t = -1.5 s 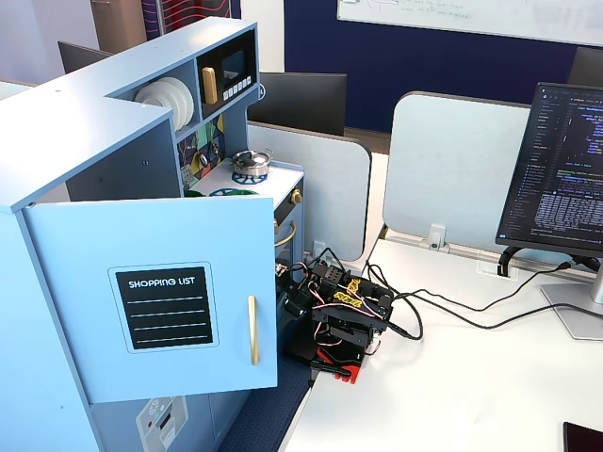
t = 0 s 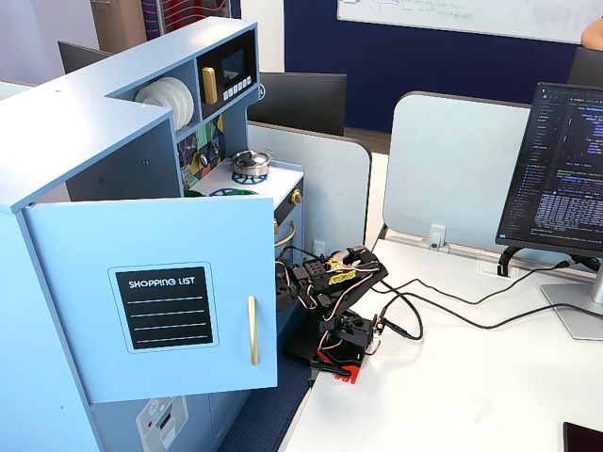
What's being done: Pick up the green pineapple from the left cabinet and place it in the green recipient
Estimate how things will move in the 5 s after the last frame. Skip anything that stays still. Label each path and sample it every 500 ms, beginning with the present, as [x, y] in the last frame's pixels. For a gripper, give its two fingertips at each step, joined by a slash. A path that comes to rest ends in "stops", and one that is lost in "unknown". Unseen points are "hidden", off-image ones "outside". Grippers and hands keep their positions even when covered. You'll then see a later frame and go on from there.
black robot gripper: [225, 298]/[219, 309] [215, 279]/[204, 296] [199, 273]/[187, 291] [179, 280]/[168, 298] [171, 289]/[161, 306] [162, 299]/[155, 314] [163, 300]/[156, 313] [177, 287]/[170, 299] [191, 273]/[184, 285] [214, 242]/[207, 253] [253, 183]/[243, 192]

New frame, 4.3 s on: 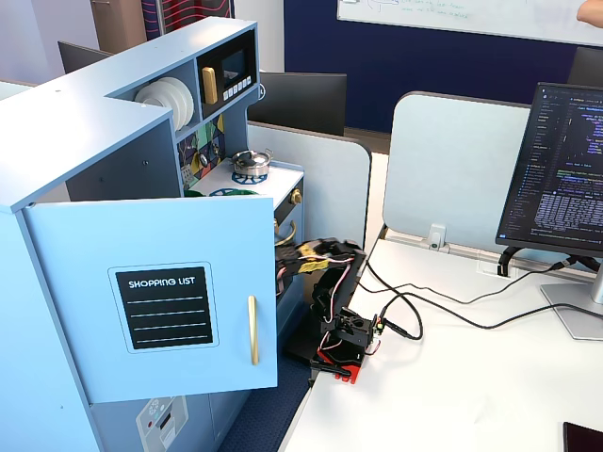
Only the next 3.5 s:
green toy pineapple: hidden [260, 186] [240, 178] [212, 172] [192, 178] hidden hidden hidden
black robot gripper: [199, 266]/[192, 277] [238, 206]/[229, 216] [234, 174]/[222, 183] [207, 169]/[195, 179] [189, 177]/[178, 188] [198, 189]/[187, 201] [223, 200]/[211, 217] [237, 207]/[225, 226]

